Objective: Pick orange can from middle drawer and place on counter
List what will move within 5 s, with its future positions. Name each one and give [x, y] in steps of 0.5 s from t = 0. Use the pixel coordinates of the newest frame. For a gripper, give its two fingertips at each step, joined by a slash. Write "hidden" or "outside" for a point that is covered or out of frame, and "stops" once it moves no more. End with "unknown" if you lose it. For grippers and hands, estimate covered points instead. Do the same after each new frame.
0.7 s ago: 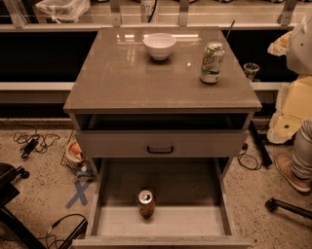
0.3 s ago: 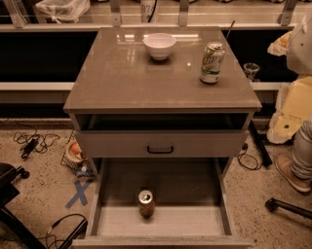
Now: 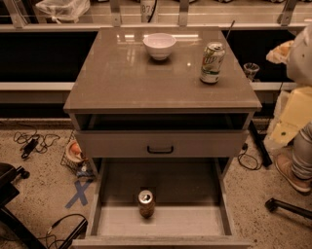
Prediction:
robot gripper: [267, 57]/[268, 146] [250, 101]/[247, 175] [230, 125]/[221, 191] [214, 134]/[201, 198] [193, 141]/[180, 201] [175, 156]/[164, 209] [164, 167]/[155, 217] [155, 174]/[148, 223] [145, 182]/[141, 219] [138, 190]/[137, 213] [138, 185]/[136, 207]

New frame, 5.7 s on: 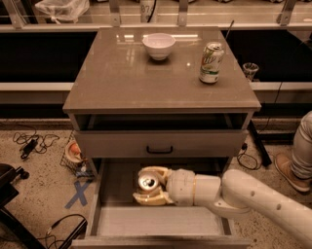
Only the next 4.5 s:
orange can: [149, 189] [144, 152] [140, 115] [136, 84] [131, 64] [125, 52] [116, 59] [111, 64] stops
robot gripper: [139, 173]/[134, 196] [136, 133]/[127, 155] [133, 94]/[121, 115] [129, 62]/[116, 80] [123, 44]/[112, 57] [115, 34]/[106, 43] [106, 42]/[98, 51] [102, 49]/[94, 57] stops

